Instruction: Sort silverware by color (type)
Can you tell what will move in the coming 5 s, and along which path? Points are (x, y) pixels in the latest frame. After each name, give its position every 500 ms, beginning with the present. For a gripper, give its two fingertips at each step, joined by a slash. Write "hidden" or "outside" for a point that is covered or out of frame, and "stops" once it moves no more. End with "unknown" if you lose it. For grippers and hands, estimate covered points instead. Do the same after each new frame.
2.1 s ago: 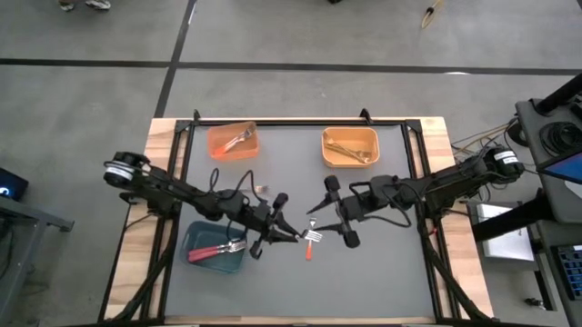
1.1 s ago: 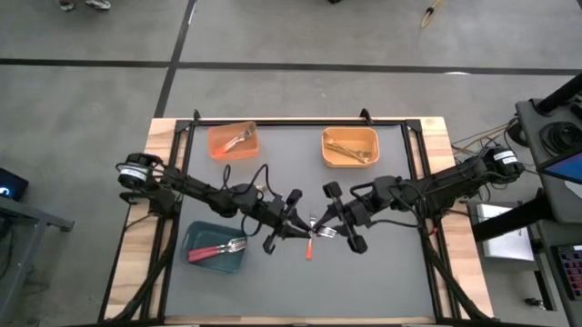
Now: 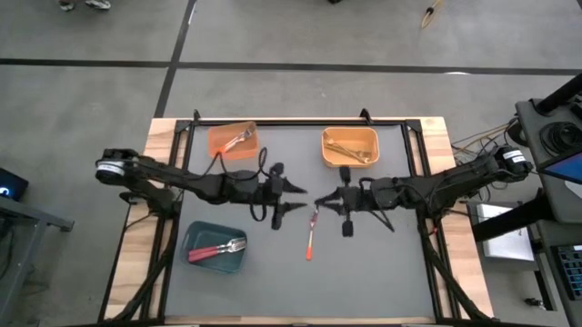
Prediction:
pink-handled fork: (317, 208) (315, 179) (302, 190) (297, 196) (290, 195) (289, 195) (289, 194) (288, 193) (288, 193) (282, 197) (258, 213)
robot's left gripper: (307, 194)/(307, 205) (291, 182)/(295, 192) (286, 197)/(290, 207) (291, 207)/(295, 218) (288, 193)/(293, 203) (289, 187)/(294, 196) (290, 187)/(295, 194) (291, 188)/(292, 190) (292, 190)/(292, 191) (290, 194)/(291, 194) (258, 219)/(259, 220)
robot's right gripper: (314, 203)/(314, 203) (317, 168)/(317, 168) (307, 181)/(307, 181) (305, 185)/(305, 185) (297, 187)/(297, 187) (297, 186)/(297, 186) (296, 184)/(296, 184) (296, 184)/(296, 184) (294, 186)/(297, 182) (295, 191)/(301, 182) (303, 198)/(309, 188)

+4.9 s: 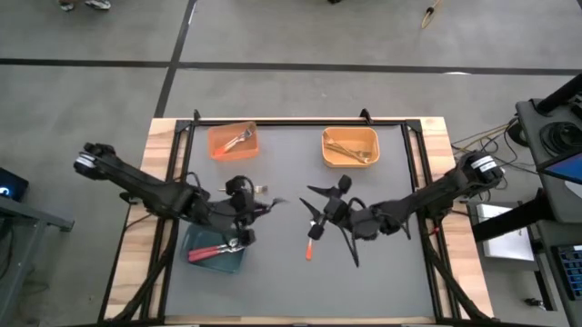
pink-handled fork: (265, 208) (229, 233) (205, 251) (205, 253) (208, 253) (212, 252) (214, 251) (214, 251) (215, 249) (217, 246) (218, 244)
robot's left gripper: (270, 208)/(270, 208) (216, 236)/(216, 237) (210, 248)/(210, 249) (209, 250)/(209, 250) (213, 251)/(213, 252) (214, 250)/(215, 252) (217, 246)/(217, 251) (219, 242)/(220, 248) (217, 233)/(219, 244) (236, 218)/(238, 229) (248, 192)/(250, 201)
robot's right gripper: (300, 198)/(307, 187) (306, 197)/(312, 187) (308, 198)/(313, 189) (308, 198)/(313, 189) (308, 198)/(313, 189) (308, 198)/(313, 189) (308, 198)/(313, 189) (308, 196)/(313, 188) (308, 195)/(313, 186) (308, 182)/(313, 173) (315, 150)/(320, 143)

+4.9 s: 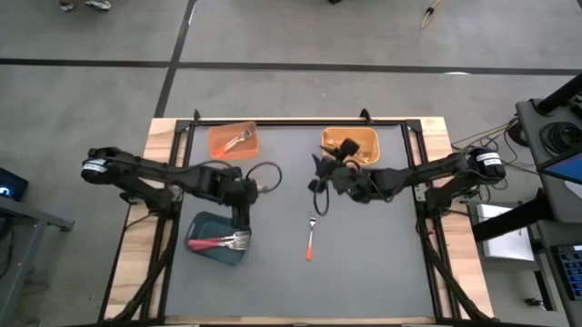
gold fork: (244, 189) (244, 189) (244, 189) (244, 189) (245, 188) (261, 183) (280, 178) (282, 174) (280, 174) (283, 175) (286, 175)
robot's left gripper: (247, 197)/(249, 207) (253, 173)/(255, 182) (254, 173)/(256, 183) (247, 183)/(247, 193) (247, 189)/(247, 193) (265, 184)/(265, 184) (291, 171)/(291, 171) (292, 167)/(292, 167) (286, 165)/(286, 165) (289, 166)/(289, 166) (296, 169)/(296, 169)
robot's right gripper: (313, 155)/(319, 148) (326, 165)/(331, 158) (344, 173)/(348, 166) (345, 174)/(349, 167) (342, 172)/(346, 167) (331, 169)/(335, 164) (315, 168)/(318, 162) (297, 176)/(300, 170) (295, 170)/(299, 164) (291, 167)/(299, 155) (292, 163)/(298, 153)

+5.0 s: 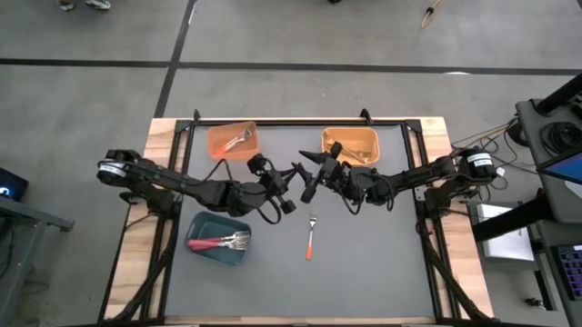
gold fork: (286, 175) (289, 174) (315, 179) hidden hidden hidden hidden hidden hidden hidden (283, 192)
robot's left gripper: (296, 169)/(296, 169) (297, 171)/(297, 171) (300, 176)/(304, 183) (308, 204)/(308, 215) (299, 206)/(299, 217) (299, 215)/(299, 226) (296, 200)/(298, 211) (298, 201)/(299, 202) (300, 200)/(300, 201) (300, 200)/(300, 200) (294, 186)/(294, 186)
robot's right gripper: (292, 163)/(298, 153) (296, 162)/(296, 161) (312, 173)/(312, 173) (307, 192)/(307, 192) (310, 191)/(310, 190) (308, 196)/(308, 196) (291, 200)/(291, 200) (283, 198)/(283, 198) (281, 196)/(281, 195) (282, 196)/(281, 190) (284, 176)/(285, 169)

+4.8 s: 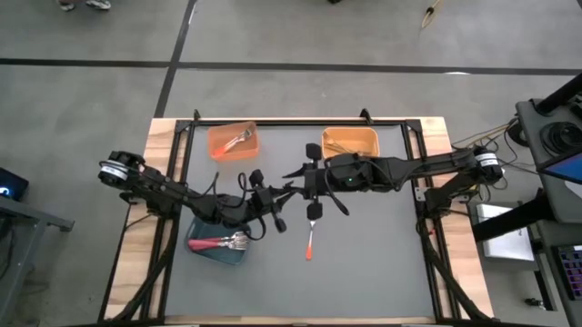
gold fork: (284, 193) (281, 189) (279, 185) (276, 181) stops
robot's left gripper: (297, 191)/(297, 191) (294, 185)/(294, 185) (293, 181)/(293, 181) (290, 176)/(290, 176) stops
robot's right gripper: (284, 184)/(284, 176) (284, 175)/(284, 167) (282, 169)/(283, 162) (289, 164)/(291, 156) (294, 182)/(296, 176) (294, 182)/(297, 175) (292, 178)/(295, 172) (292, 179)/(295, 172) (294, 180)/(296, 176) (294, 185)/(297, 179) (283, 179)/(290, 168)

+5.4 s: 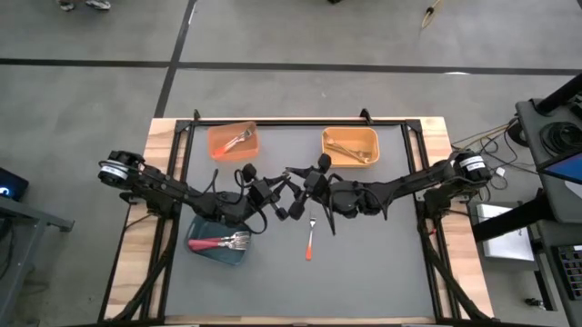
gold fork: (276, 182) (277, 182) (296, 170) (320, 156) (334, 148) (342, 144) stops
robot's left gripper: (290, 175)/(290, 175) (290, 175)/(290, 176) (288, 174)/(292, 179) (284, 167)/(291, 177) (270, 151)/(277, 160) (242, 142)/(249, 149) (238, 140)/(244, 147) (238, 141)/(244, 148) (238, 141)/(245, 148) (249, 159)/(254, 165) (268, 184)/(271, 189)
robot's right gripper: (282, 174)/(286, 167) (284, 172)/(284, 171) (290, 168)/(290, 168) (311, 157)/(311, 156) (338, 142)/(338, 142) (343, 149)/(343, 149) (340, 147)/(340, 147) (341, 145)/(341, 145) (339, 144)/(339, 144) (337, 145)/(340, 139) (329, 143)/(332, 137)

